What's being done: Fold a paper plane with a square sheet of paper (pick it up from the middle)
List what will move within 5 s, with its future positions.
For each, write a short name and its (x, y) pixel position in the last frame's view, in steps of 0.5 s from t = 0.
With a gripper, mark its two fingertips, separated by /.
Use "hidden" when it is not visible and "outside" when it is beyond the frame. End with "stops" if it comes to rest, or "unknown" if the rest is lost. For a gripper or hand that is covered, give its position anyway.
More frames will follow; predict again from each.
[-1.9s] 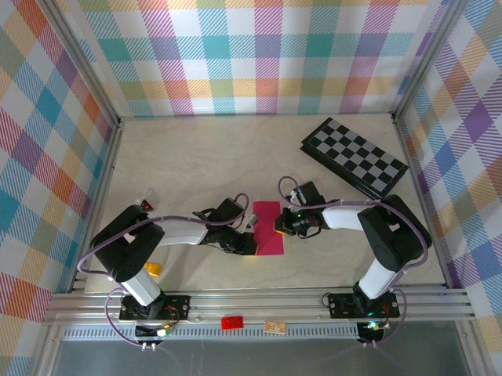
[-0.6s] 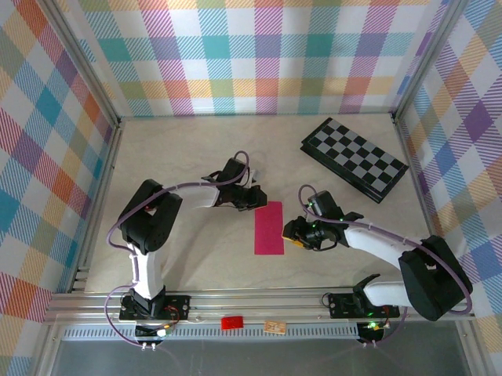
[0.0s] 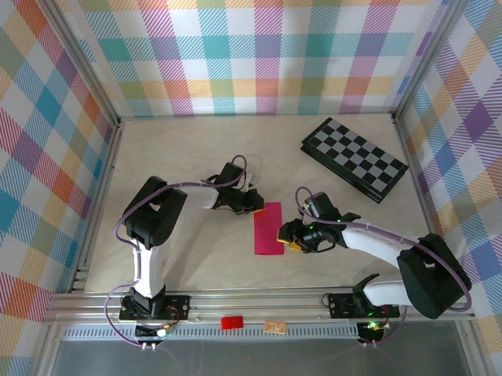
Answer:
robot's left gripper: (262, 208)/(263, 207) (262, 208)/(264, 207) (262, 207)/(264, 207) (263, 207)/(265, 207) (263, 207)/(265, 207) (257, 200)/(267, 197) (250, 213)/(260, 213) (253, 216)/(263, 219) (260, 230)/(271, 242) (274, 237)/(286, 257) (271, 233)/(280, 250)
robot's right gripper: (279, 240)/(289, 245) (273, 239)/(283, 245) (272, 231)/(279, 235) (275, 229)/(278, 232) (275, 226)/(278, 228) (277, 225)/(278, 226) (275, 221)/(277, 223) stops

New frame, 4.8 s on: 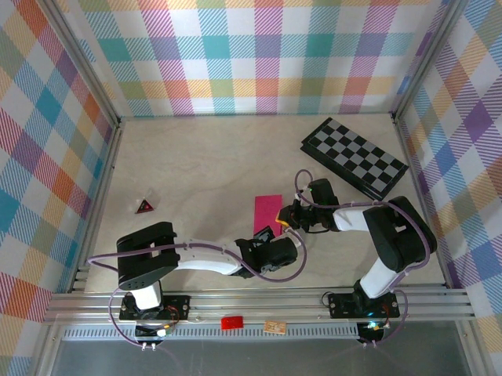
robot's left gripper: (272, 232)/(284, 251) (272, 234)/(279, 247) (275, 238)/(278, 244) (274, 237)/(276, 241) (275, 241)/(275, 241) (273, 233)/(273, 233) (270, 235)/(272, 236) (268, 237)/(272, 240) (269, 235)/(269, 235) stops
robot's right gripper: (277, 219)/(277, 220) (277, 220)/(278, 221) (277, 220)/(278, 221) (277, 220)/(278, 221) (280, 213)/(288, 219) (297, 219)/(308, 225) (291, 226)/(297, 230) (289, 227)/(295, 231) (286, 231)/(289, 233) stops

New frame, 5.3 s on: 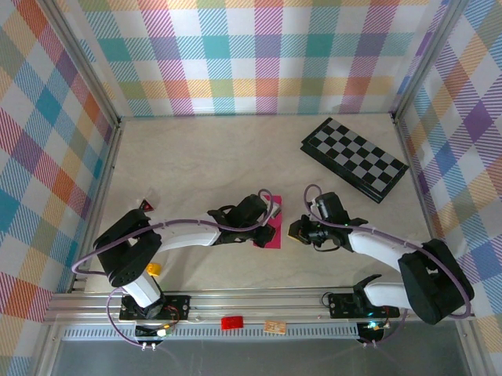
robot's left gripper: (272, 232)/(272, 232) (270, 231)/(270, 231) (270, 230)/(270, 230) (273, 228)/(273, 228) (273, 228)/(273, 228) (275, 228)/(275, 228) (272, 226)/(272, 226) (268, 228)/(268, 228) (267, 225)/(268, 225) stops
robot's right gripper: (288, 234)/(289, 235) (277, 240)/(278, 240) (282, 240)/(283, 240) (286, 238)/(286, 238) stops

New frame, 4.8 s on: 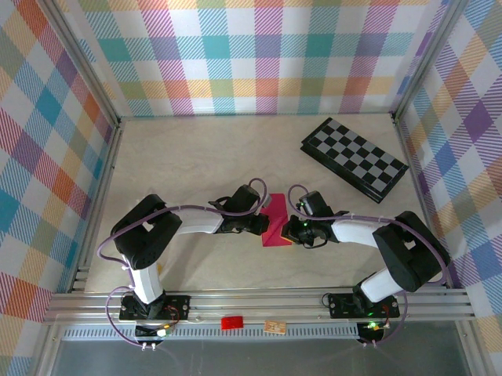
robot's right gripper: (283, 236)/(284, 236) (283, 236)/(284, 237) (283, 236)/(284, 237) (283, 236)/(284, 237) (283, 236)/(284, 237) (282, 234)/(285, 235) (276, 222)/(276, 222) (273, 221)/(274, 222) (276, 225)/(276, 225) (283, 220)/(283, 220) (284, 212)/(284, 212)

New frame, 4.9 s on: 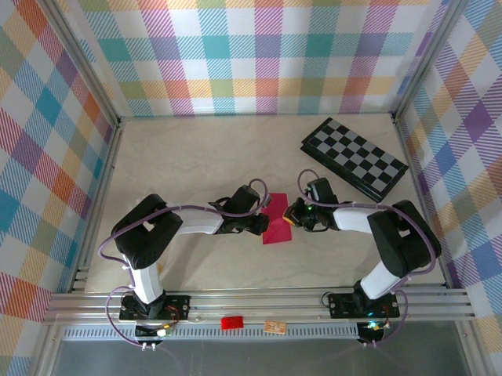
robot's left gripper: (266, 224)/(266, 224) (266, 224)/(266, 224) (266, 224)/(266, 224) (266, 224)/(266, 224) (266, 224)/(266, 224) (266, 224)/(266, 224) (266, 224)/(266, 224) (254, 215)/(266, 219) (270, 231)/(272, 232) (272, 234)/(274, 234) (270, 235)/(270, 235)
robot's right gripper: (285, 217)/(286, 217) (278, 220)/(278, 220) (286, 219)/(287, 219) (285, 214)/(285, 214) (280, 220)/(281, 220) (278, 221)/(279, 221) stops

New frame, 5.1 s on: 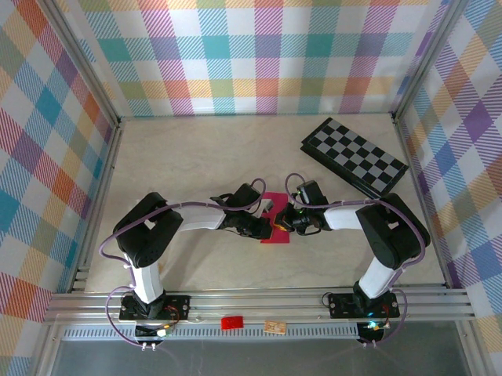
robot's right gripper: (276, 224)/(276, 224) (276, 224)/(276, 224) (276, 224)/(276, 224) (276, 224)/(276, 224) (276, 224)/(277, 224) (276, 224)/(276, 224) (276, 224)/(276, 224) (277, 222)/(278, 223) (275, 227)/(275, 227) (288, 216)/(289, 217) (278, 224)/(279, 224)

